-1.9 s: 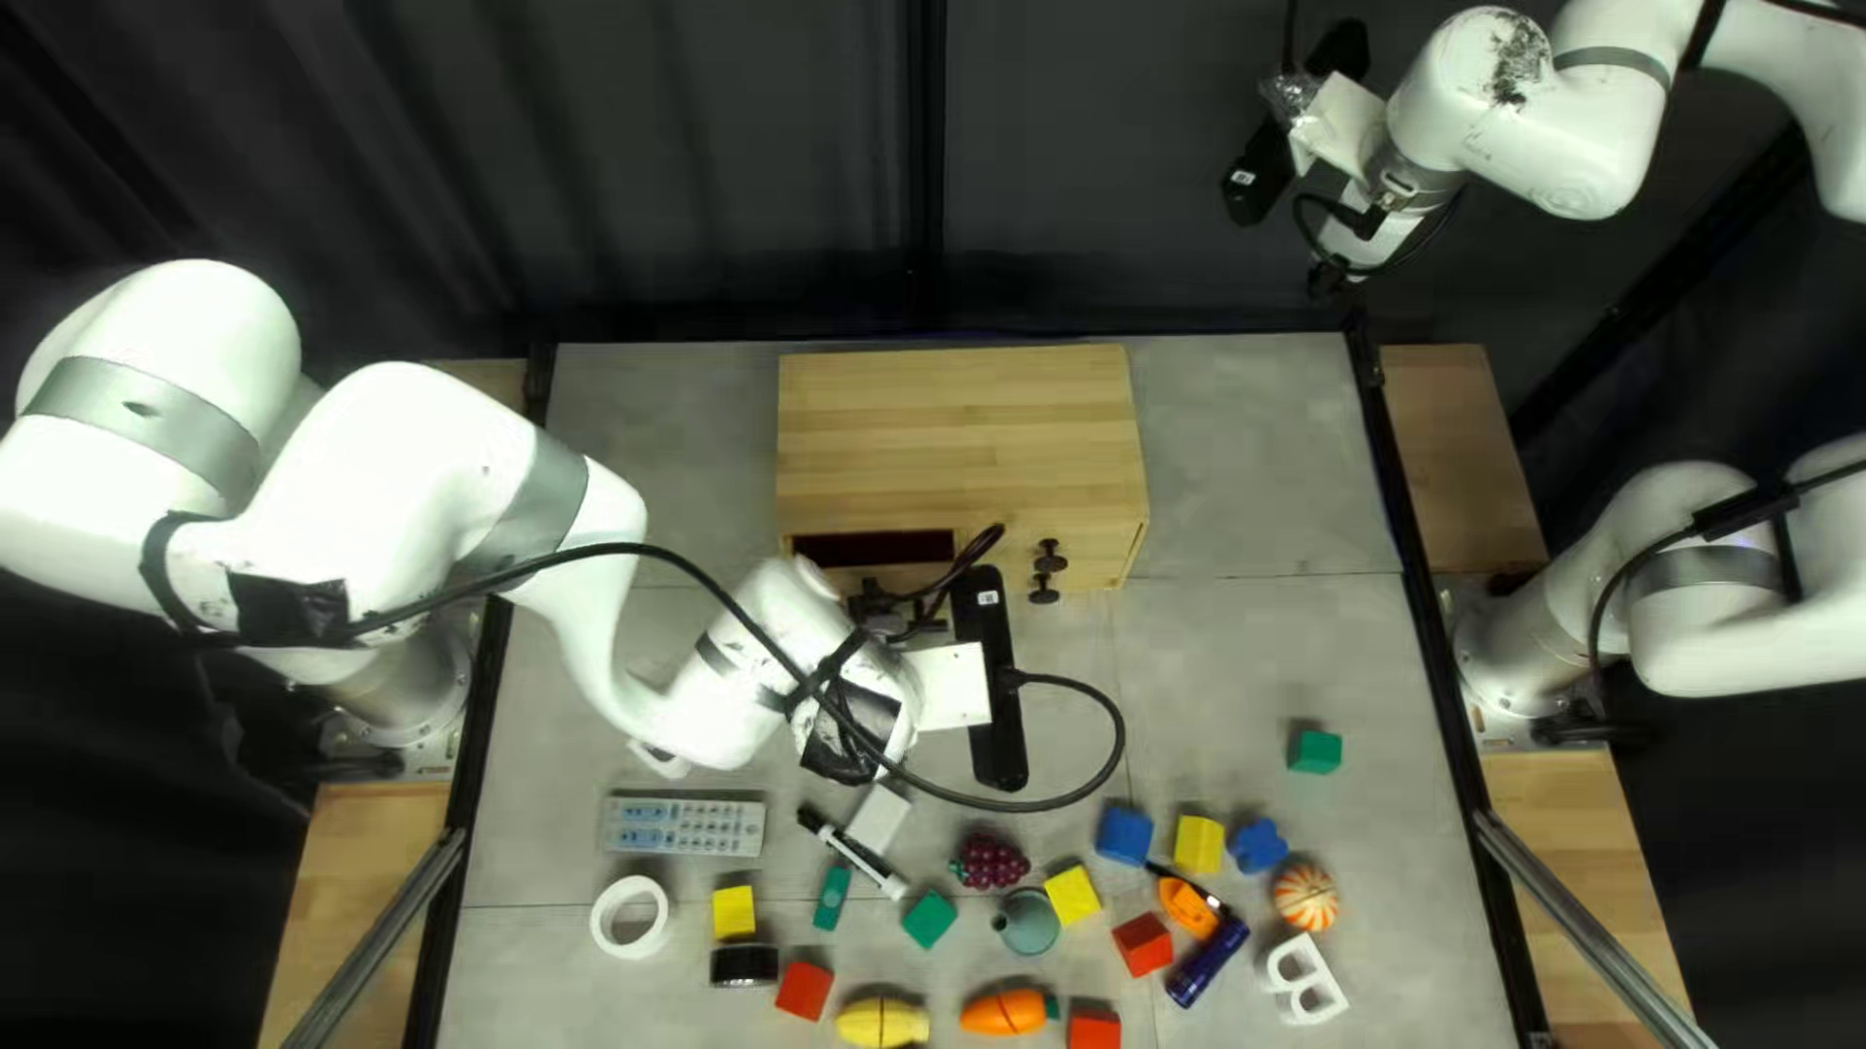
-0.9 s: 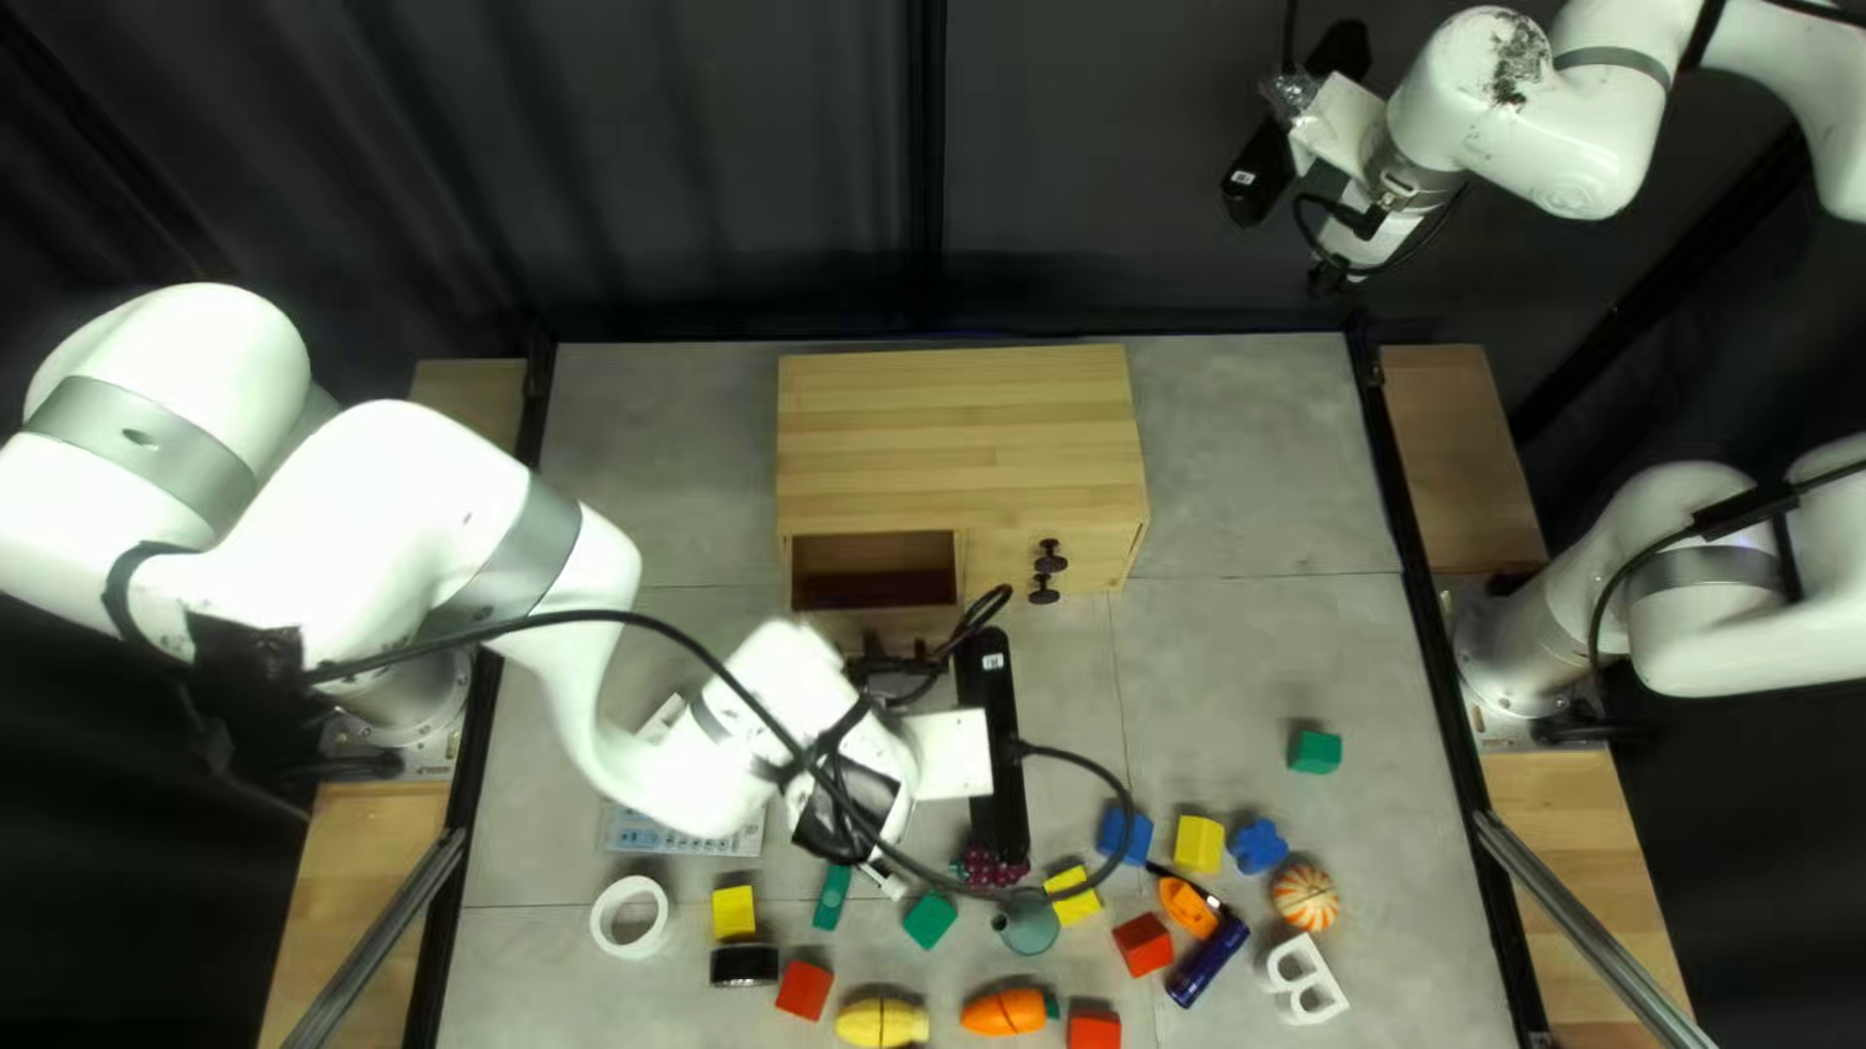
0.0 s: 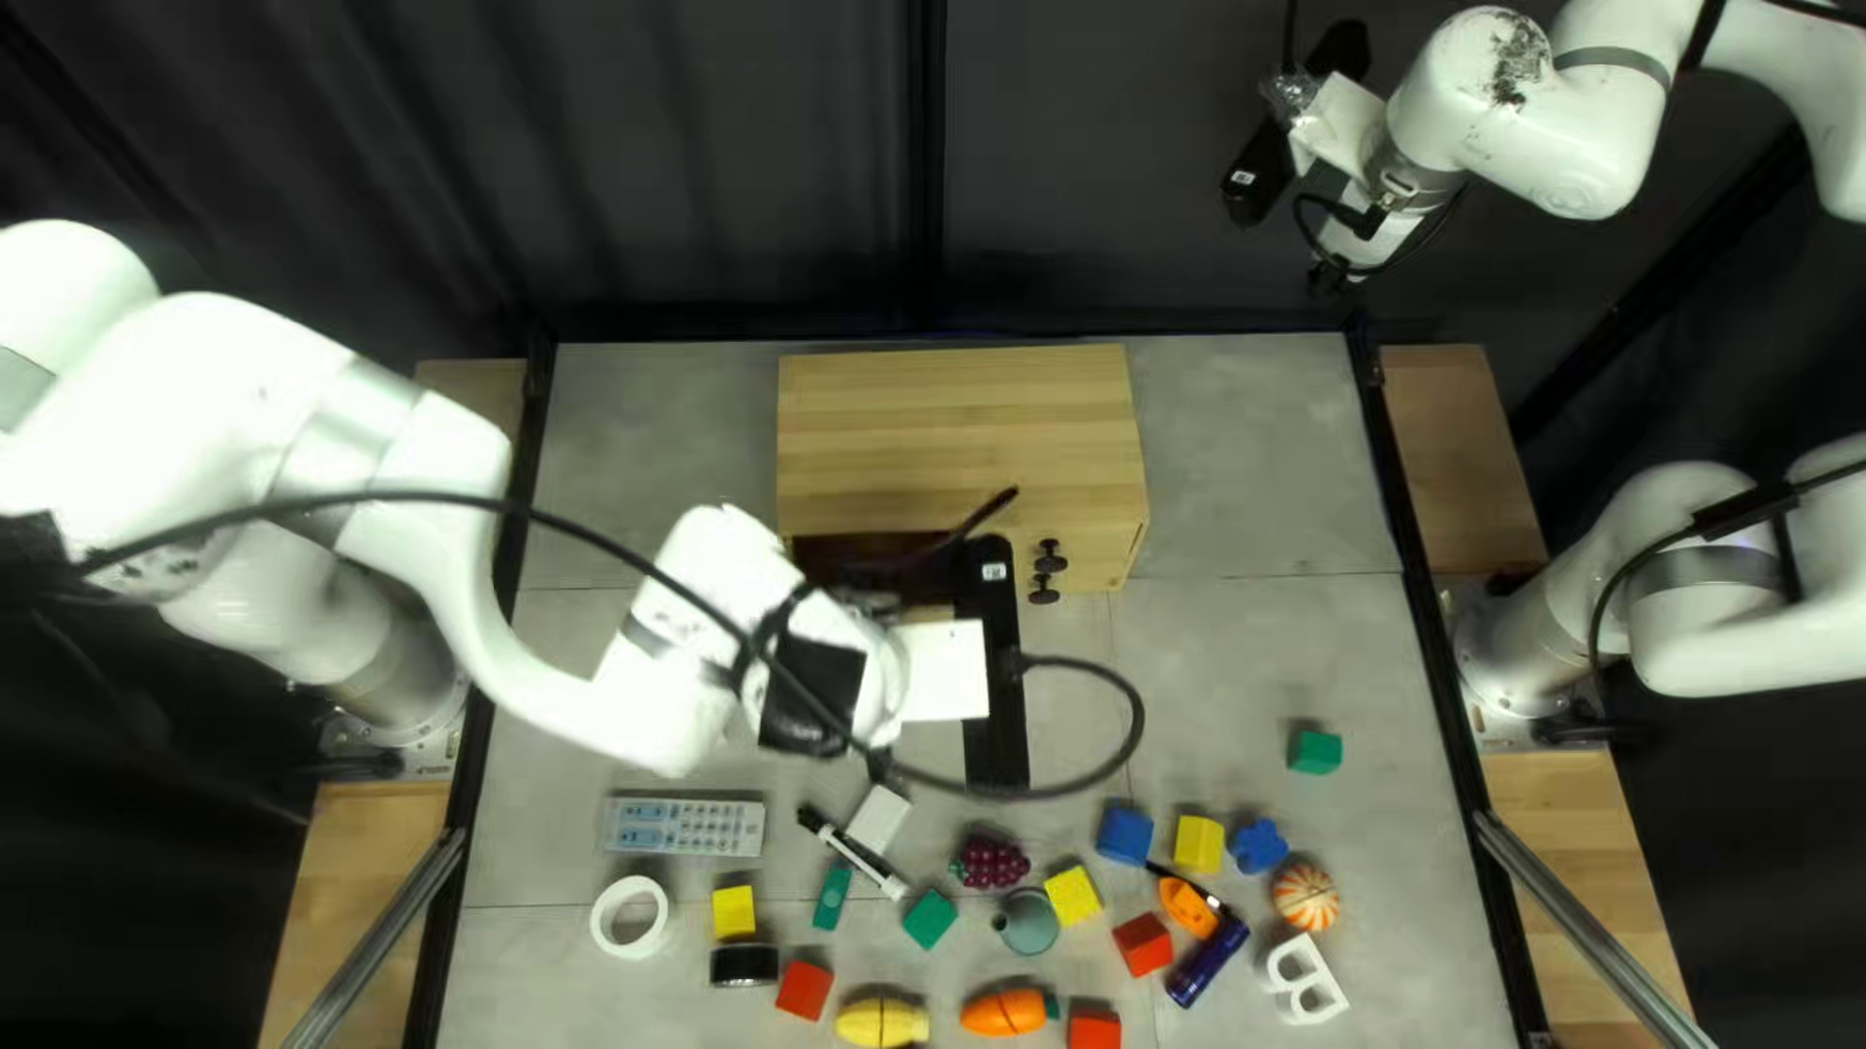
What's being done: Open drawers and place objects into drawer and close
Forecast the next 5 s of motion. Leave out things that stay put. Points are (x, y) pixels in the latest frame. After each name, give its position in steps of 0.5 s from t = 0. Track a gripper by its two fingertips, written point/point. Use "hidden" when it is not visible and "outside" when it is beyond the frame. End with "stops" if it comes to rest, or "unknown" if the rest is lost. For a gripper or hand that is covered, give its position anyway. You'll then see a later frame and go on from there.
left gripper: (863, 685)/(863, 644) (866, 643)/(866, 596) (866, 633)/(866, 586) (872, 641)/(872, 594) (874, 616)/(872, 573) (873, 600)/(870, 561) (872, 597)/(869, 559) (874, 597)/(871, 562) (877, 600)/(874, 569) (878, 607)/(875, 585) (878, 616)/(875, 595)

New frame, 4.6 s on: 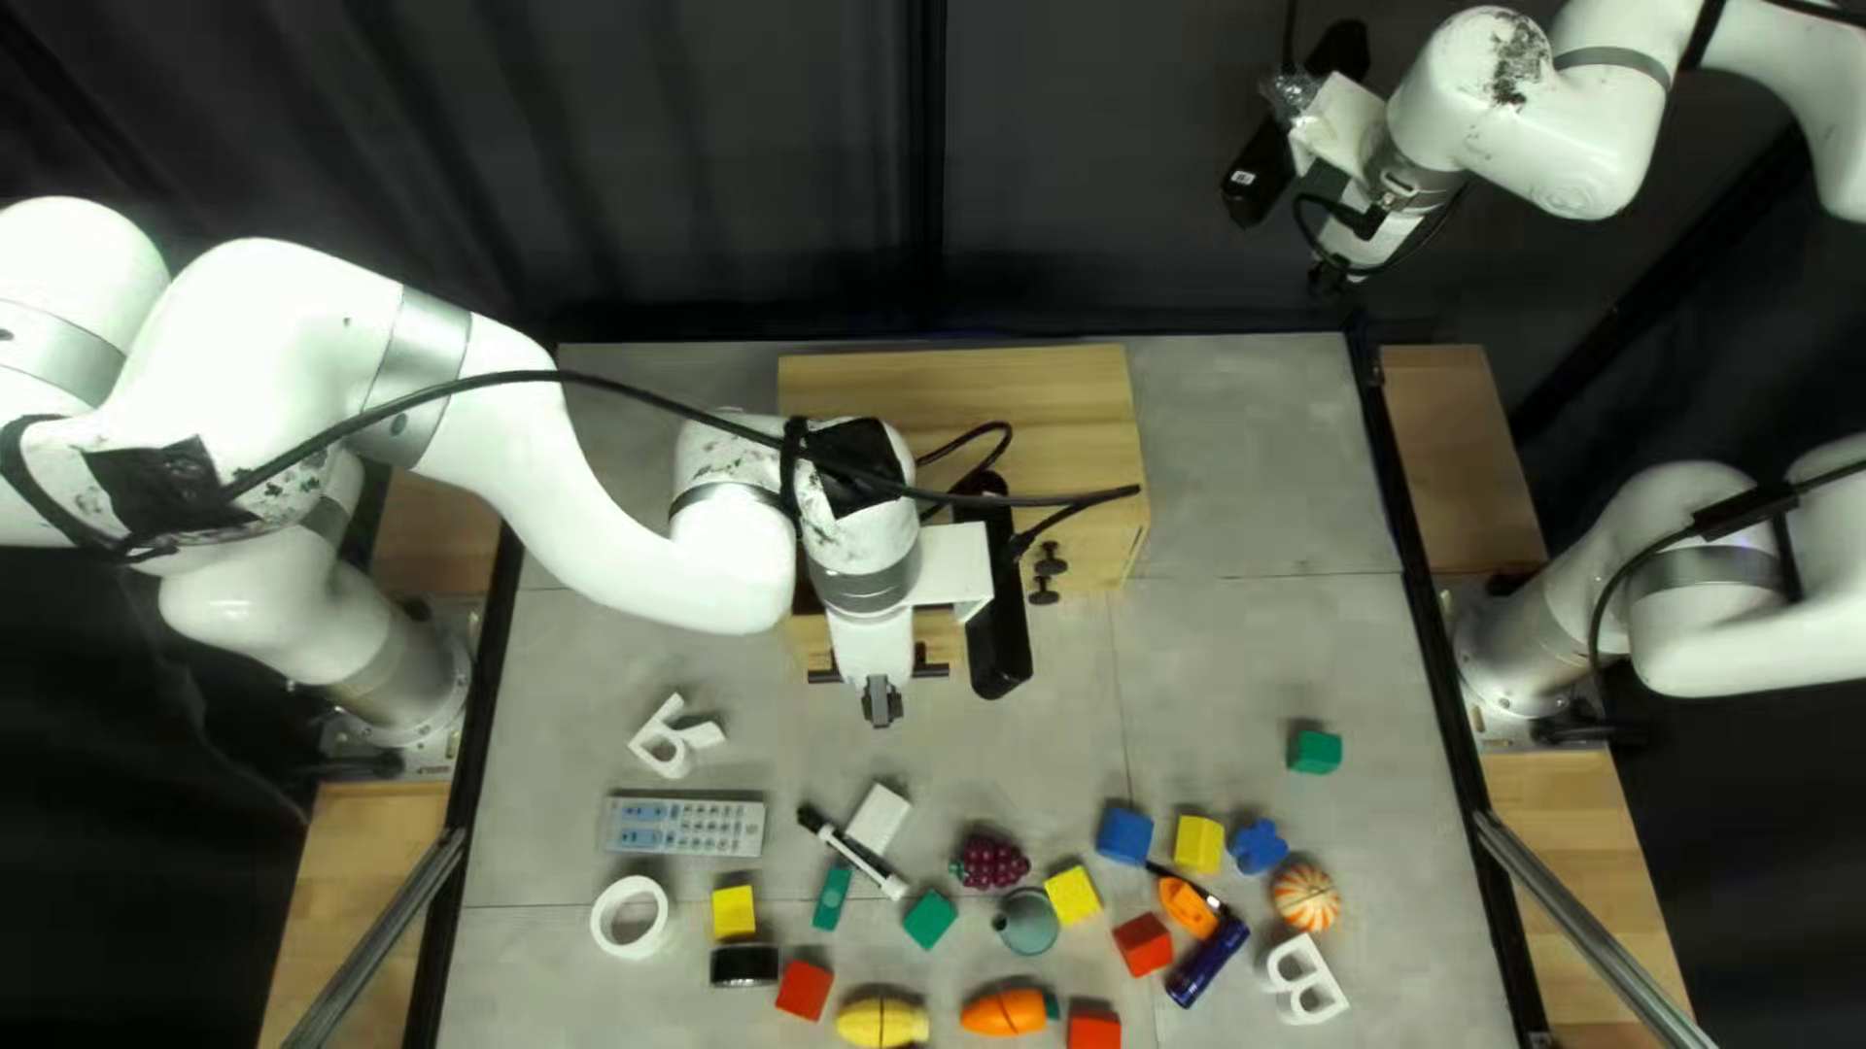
wooden drawer with black handle: (875, 583) (875, 588) (875, 593) (875, 600) (878, 610) (878, 616) (878, 625) stops
left gripper: (878, 609)/(875, 589) (878, 618)/(875, 597) (878, 626)/(875, 606) (878, 638)/(875, 618) (878, 652)/(875, 631) (881, 664)/(878, 643) (883, 675)/(881, 654) (884, 687)/(881, 667) (883, 712)/(879, 694) (861, 774)/(852, 767) (839, 837)/(825, 841)

